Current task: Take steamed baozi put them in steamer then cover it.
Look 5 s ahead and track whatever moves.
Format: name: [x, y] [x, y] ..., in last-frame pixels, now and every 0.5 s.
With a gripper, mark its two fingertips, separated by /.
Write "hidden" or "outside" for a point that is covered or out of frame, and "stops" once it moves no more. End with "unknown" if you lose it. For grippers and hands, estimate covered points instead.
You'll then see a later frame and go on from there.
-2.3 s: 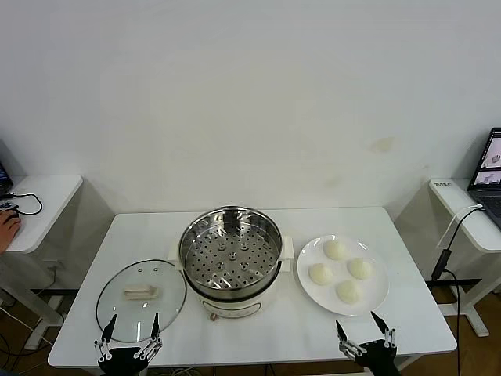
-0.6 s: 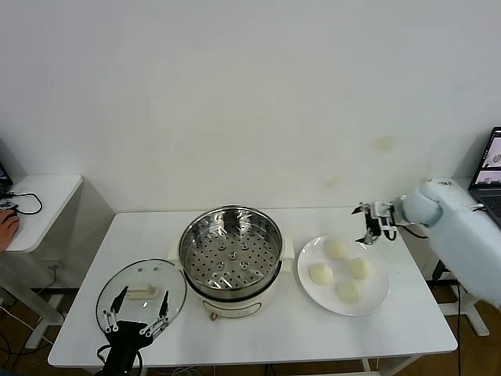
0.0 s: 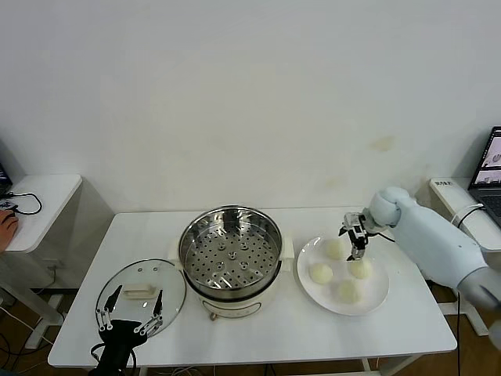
white baozi: [335, 249] [335, 249] [335, 249] [339, 243] [322, 201] [267, 183] [243, 208] [231, 223] [229, 228] stops
robot's left gripper: [122, 287]/[161, 292] [119, 285]/[159, 290] [118, 286]/[158, 290] [118, 285]/[158, 290] [118, 283]/[157, 288] [114, 281]/[153, 286] [108, 279]/[148, 283] [105, 280]/[145, 283] [104, 278]/[144, 282] [105, 274]/[144, 278] [104, 271]/[143, 276]
robot's right gripper: [340, 238]/[346, 262] [334, 238]/[339, 260] [335, 239]/[340, 258] [338, 231]/[343, 248] [319, 187]/[325, 206] [253, 178]/[263, 198] [230, 207]/[246, 222] [221, 221]/[239, 232] [213, 212]/[237, 228] [255, 181]/[271, 208] [325, 213]/[334, 243]

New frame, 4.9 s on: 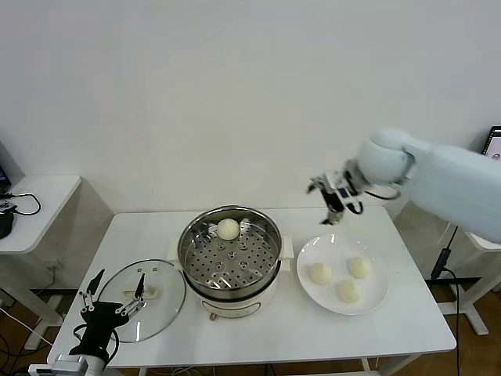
white baozi: [321, 273] [321, 273] [321, 273] [322, 267] [323, 259] [309, 254] [270, 251] [232, 249] [208, 249] [206, 251] [204, 253]
robot's left gripper: [105, 271]/[144, 275] [102, 274]/[141, 278] [99, 276]/[137, 279] [94, 277]/[133, 280] [94, 277]/[133, 280] [95, 274]/[134, 277] [91, 268]/[131, 272] [85, 268]/[125, 271] [87, 269]/[127, 271] [88, 269]/[128, 272] [92, 267]/[132, 270]
robot's right gripper: [318, 204]/[328, 233] [335, 250]/[342, 278] [325, 261]/[331, 288] [319, 262]/[325, 287] [320, 264]/[324, 282] [318, 221]/[322, 240] [263, 193]/[266, 216] [220, 228]/[221, 250] [206, 241]/[206, 263] [208, 229]/[209, 258] [263, 206]/[271, 236]

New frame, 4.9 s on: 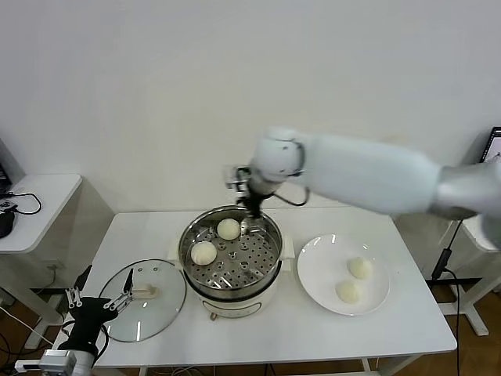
white baozi: [349, 291] [349, 291] [349, 291] [349, 291] [349, 288] [350, 283] [326, 261] [286, 227] [248, 225] [226, 261] [225, 275]
robot's left gripper: [91, 267]/[131, 270] [100, 268]/[139, 272] [99, 273]/[139, 276] [99, 275]/[137, 279] [95, 277]/[134, 280] [96, 277]/[135, 279] [97, 274]/[136, 277] [96, 273]/[135, 276] [87, 270]/[127, 273] [81, 271]/[122, 273] [82, 272]/[122, 274]
robot's right gripper: [246, 206]/[253, 235] [325, 225]/[335, 255] [353, 262]/[364, 291] [354, 276]/[365, 304] [345, 277]/[354, 303] [346, 280]/[352, 299] [344, 247]/[349, 265] [299, 192]/[305, 211] [236, 220]/[248, 238] [218, 259]/[235, 273] [214, 270]/[240, 284]

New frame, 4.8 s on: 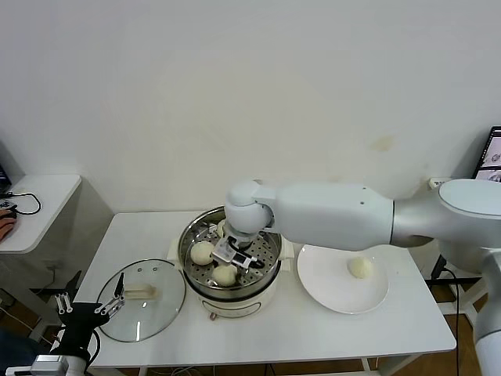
white baozi: [360, 268] [360, 268] [360, 268] [360, 268] [360, 268] [360, 268] [360, 266] [330, 247] [300, 227] [269, 208] [263, 225]
robot's left gripper: [82, 272]/[122, 274] [82, 271]/[122, 273] [86, 269]/[126, 272] [94, 268]/[133, 272] [94, 269]/[134, 274] [92, 272]/[131, 276] [94, 273]/[133, 277] [93, 272]/[133, 277] [95, 270]/[135, 275] [93, 270]/[133, 274] [90, 270]/[130, 274]
robot's right gripper: [217, 269]/[236, 281] [217, 253]/[246, 270] [256, 209]/[275, 236] [338, 214]/[346, 243] [364, 243]/[370, 270] [360, 252]/[366, 278] [361, 257]/[365, 277] [359, 246]/[362, 264] [330, 193]/[332, 213] [272, 198]/[274, 221] [256, 224]/[258, 246]

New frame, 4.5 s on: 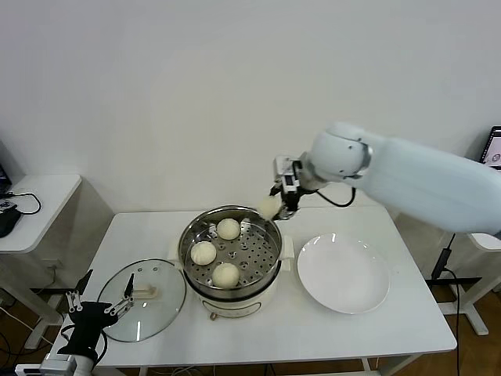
white baozi: [269, 208] [263, 225] [256, 242] [254, 249] stops
robot's left gripper: [93, 270]/[133, 274] [90, 270]/[130, 274] [90, 271]/[130, 275] [89, 272]/[129, 275] [92, 272]/[132, 275] [98, 276]/[137, 279] [91, 275]/[128, 284] [96, 284]/[113, 303] [125, 287]/[132, 307] [130, 281]/[136, 300] [129, 271]/[135, 291]
robot's right gripper: [272, 198]/[274, 221] [256, 224]/[258, 246] [256, 235]/[258, 256] [256, 228]/[258, 257] [252, 201]/[251, 233] [281, 167]/[261, 195] [390, 206]/[354, 214] [446, 240]/[405, 240] [466, 259]/[423, 255] [471, 266]/[426, 262] [468, 269]/[424, 265]

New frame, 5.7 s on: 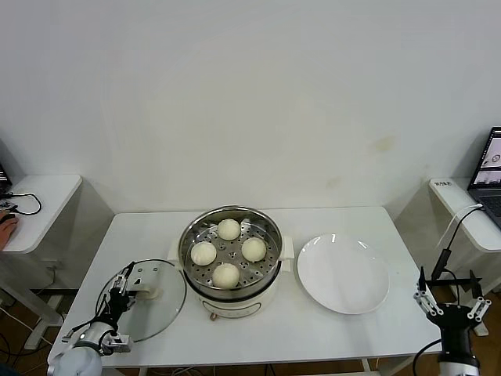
glass lid with cream handle: [141, 300] [139, 297] [115, 283] [97, 266] [119, 244] [169, 237] [203, 239] [223, 244] [230, 246] stops
robot's left gripper: [132, 262]/[139, 280] [135, 267]/[137, 274] [126, 264]/[127, 265] [85, 236]/[86, 238] [101, 211]/[103, 213] [156, 205]/[158, 207] [201, 206]/[202, 208] [220, 209]/[221, 211] [227, 215]/[227, 217] [223, 214]/[223, 216] [223, 215]/[225, 221]
robot's right gripper: [468, 271]/[423, 267] [467, 269]/[422, 265] [462, 266]/[418, 263] [453, 261]/[410, 260] [442, 260]/[400, 260] [426, 259]/[385, 260] [413, 261]/[373, 263] [408, 263]/[369, 265] stops

